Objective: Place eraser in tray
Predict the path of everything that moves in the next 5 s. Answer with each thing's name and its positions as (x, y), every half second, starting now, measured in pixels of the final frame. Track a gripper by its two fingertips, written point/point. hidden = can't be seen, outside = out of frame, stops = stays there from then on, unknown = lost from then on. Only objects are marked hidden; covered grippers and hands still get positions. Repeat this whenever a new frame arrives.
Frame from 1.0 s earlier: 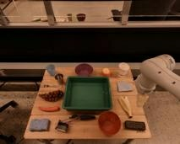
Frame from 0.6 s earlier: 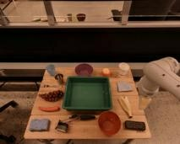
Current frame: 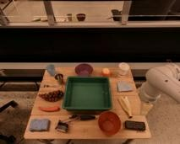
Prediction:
robot's right gripper: (142, 112)/(137, 91) (142, 120)/(136, 98) (140, 124)/(134, 103) (137, 126)/(131, 106) (136, 128)/(129, 108) (136, 129)/(129, 109) (142, 131)/(136, 110) (142, 136)/(134, 114) (139, 135)/(132, 114) stops

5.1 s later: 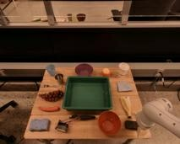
black rectangular eraser: (135, 126) (135, 126) (135, 126) (135, 126) (136, 125) (137, 118) (134, 112) (114, 106) (96, 98) (92, 93) (90, 90)
robot's right gripper: (139, 135)/(132, 114) (141, 135)/(135, 114) (143, 135)/(137, 114) (140, 131)/(136, 119) (139, 123)/(139, 122) (141, 112)/(141, 111) (138, 109)/(137, 108) (118, 105)/(117, 103) (97, 96)/(96, 95) (90, 85)/(90, 84) (91, 86)/(90, 85)

